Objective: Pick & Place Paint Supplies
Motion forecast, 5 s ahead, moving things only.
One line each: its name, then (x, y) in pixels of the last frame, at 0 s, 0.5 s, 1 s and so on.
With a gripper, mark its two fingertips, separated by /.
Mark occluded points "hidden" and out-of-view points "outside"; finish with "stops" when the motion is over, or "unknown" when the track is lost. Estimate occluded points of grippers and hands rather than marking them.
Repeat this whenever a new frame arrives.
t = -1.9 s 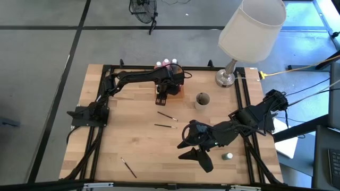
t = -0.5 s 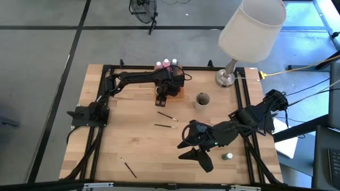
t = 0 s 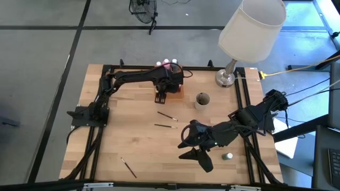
robot's left gripper: (163, 89)/(162, 95) (163, 86)/(162, 92) (162, 82)/(162, 89) (144, 101)/(144, 107) (130, 124)/(128, 132) (118, 137)/(117, 145) (121, 147)/(118, 155) (120, 151)/(116, 157) (122, 153)/(118, 158) (123, 156)/(118, 161) (124, 156)/(119, 161)
robot's right gripper: (179, 157)/(178, 147) (180, 157)/(179, 147) (180, 157)/(179, 147) (179, 155)/(177, 144) (178, 150)/(177, 139) (182, 153)/(180, 142) (183, 166)/(180, 156) (173, 177)/(170, 166) (168, 180)/(165, 169) (164, 184)/(161, 173) (163, 184)/(161, 174)

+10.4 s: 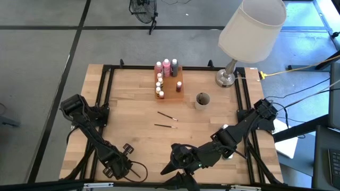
robot's right gripper: (163, 185)/(161, 174) (163, 184)/(161, 174) (163, 184)/(161, 174) (163, 184)/(161, 174) (163, 184)/(161, 174) (163, 184)/(161, 174) (163, 183)/(161, 173) (162, 182)/(160, 171) (161, 181)/(159, 171) (164, 175)/(164, 165) (166, 167)/(168, 158)

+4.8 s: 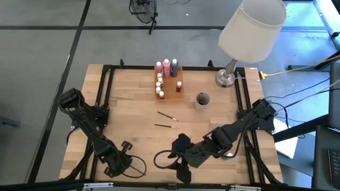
thin black paintbrush: (134, 169) (140, 163) (144, 156) (147, 150) (150, 148) (153, 144) (155, 143) (157, 142) (158, 142) (158, 144) (162, 147)
robot's left gripper: (125, 162)/(125, 162) (130, 161)/(130, 162) (133, 148)/(133, 148) (134, 141)/(134, 141) (138, 139)/(138, 139) (142, 135)/(142, 135) (143, 133)/(143, 133) (145, 132)/(145, 132) (145, 132)/(145, 132) (148, 135)/(148, 136) (150, 134)/(149, 137)
robot's right gripper: (167, 167)/(168, 157) (165, 169)/(167, 160) (161, 164)/(165, 157) (160, 153)/(165, 148) (154, 147)/(159, 143) (153, 147)/(158, 143) (151, 148)/(156, 144) (153, 147)/(156, 144) (156, 146)/(156, 145) (156, 147)/(156, 147) (161, 151)/(161, 150)

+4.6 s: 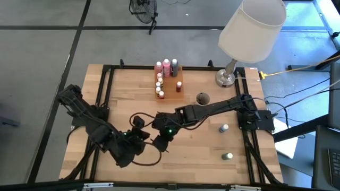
thin black paintbrush: (158, 144) (163, 148) hidden (223, 97) (229, 83) (237, 78) (240, 86) (235, 93) (230, 100) (225, 106) (212, 106)
robot's left gripper: (149, 135)/(149, 136) (150, 134)/(149, 137) (151, 131)/(150, 136) (150, 136)/(150, 140) (151, 133)/(151, 137) (150, 121)/(149, 124) (150, 114)/(150, 118) (151, 111)/(151, 115) (152, 109)/(152, 113) (156, 108)/(156, 112) (156, 109)/(155, 112)
robot's right gripper: (156, 148)/(157, 147) (162, 151)/(162, 151) (180, 150)/(180, 149) (216, 115)/(216, 114) (211, 84)/(212, 83) (246, 71)/(247, 70) (237, 86)/(238, 86) (229, 98)/(229, 97) (227, 101)/(227, 101) (222, 106)/(222, 105) (211, 107)/(211, 106)

